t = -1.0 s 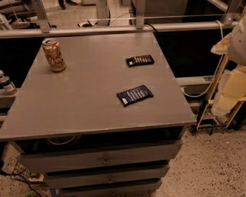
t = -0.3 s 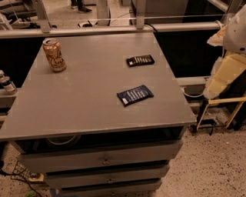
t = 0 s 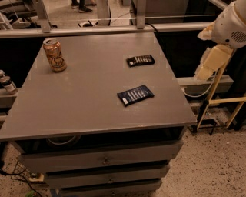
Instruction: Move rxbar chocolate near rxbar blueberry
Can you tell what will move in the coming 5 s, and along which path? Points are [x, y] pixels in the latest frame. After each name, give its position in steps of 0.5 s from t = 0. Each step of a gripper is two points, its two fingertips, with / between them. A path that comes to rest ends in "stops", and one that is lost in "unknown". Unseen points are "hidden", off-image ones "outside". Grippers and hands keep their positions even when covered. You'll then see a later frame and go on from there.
robot gripper: [198, 79]/[199, 36] [178, 69]/[183, 33] [165, 62]/[174, 33] [158, 63]/[168, 36] [152, 65]/[163, 38] [143, 67]/[154, 44] [140, 70]/[150, 50] [138, 68]/[148, 51] [139, 65]/[145, 54] [140, 63]/[142, 56] [141, 61]/[141, 57]

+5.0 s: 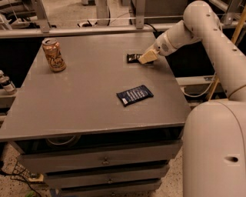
black chocolate rxbar: [140, 59] [131, 52] [123, 47] [128, 56] [133, 69] [131, 75] [130, 78] [130, 80] [129, 80] stops
robot gripper: [141, 61]/[141, 57] [133, 54]/[133, 48] [126, 47]/[127, 41] [131, 54]/[131, 48] [136, 59]/[135, 56] [137, 68]/[135, 65] [137, 71]/[135, 69] [136, 72]/[135, 70] [135, 73]/[134, 71] [133, 78]/[134, 67] [136, 86]/[137, 58]

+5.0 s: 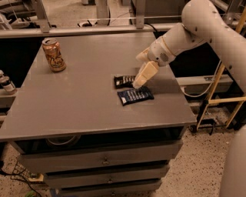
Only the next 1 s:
robot gripper: [136, 86]/[137, 58] [147, 84]/[149, 53] [165, 80]/[170, 48]

